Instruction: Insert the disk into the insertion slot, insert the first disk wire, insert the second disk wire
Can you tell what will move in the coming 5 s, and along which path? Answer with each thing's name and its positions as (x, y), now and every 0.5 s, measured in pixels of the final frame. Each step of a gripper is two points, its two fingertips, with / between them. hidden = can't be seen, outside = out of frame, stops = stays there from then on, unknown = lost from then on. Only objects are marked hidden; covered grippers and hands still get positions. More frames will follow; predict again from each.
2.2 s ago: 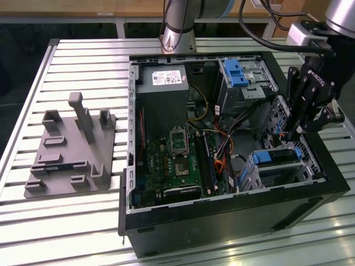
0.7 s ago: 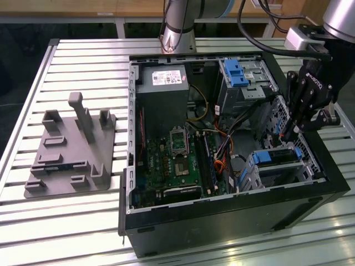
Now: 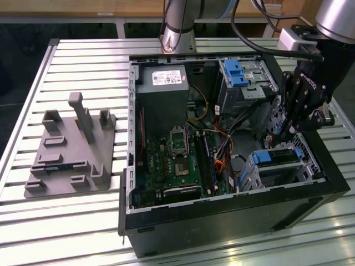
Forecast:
black disk power connector with coloured wires: (281, 138) (280, 138) (279, 136) (279, 136) (279, 135) (279, 136) (280, 138) (281, 140) (282, 142) (283, 144) (283, 145)

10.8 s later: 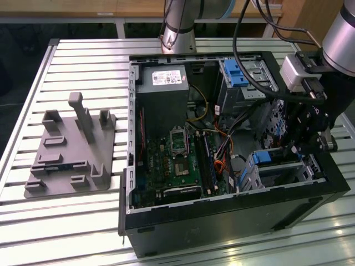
gripper: (289, 132)/(292, 137) (288, 128)/(295, 137) (292, 121)/(299, 130) (296, 112)/(303, 122) (297, 110)/(305, 119) (297, 110)/(305, 119) (297, 110)/(305, 119) (296, 109)/(303, 118) (291, 107)/(298, 116) (290, 109)/(298, 118) (288, 110)/(296, 119)

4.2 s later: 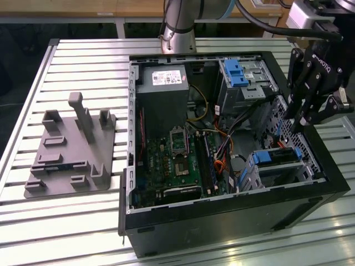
gripper: (290, 108)/(298, 117) (289, 110)/(297, 118) (287, 111)/(296, 119) (285, 111)/(293, 119) (282, 112)/(291, 119) (281, 114)/(290, 121) (280, 115)/(289, 122) (279, 117)/(288, 123) (277, 117)/(286, 124) stops

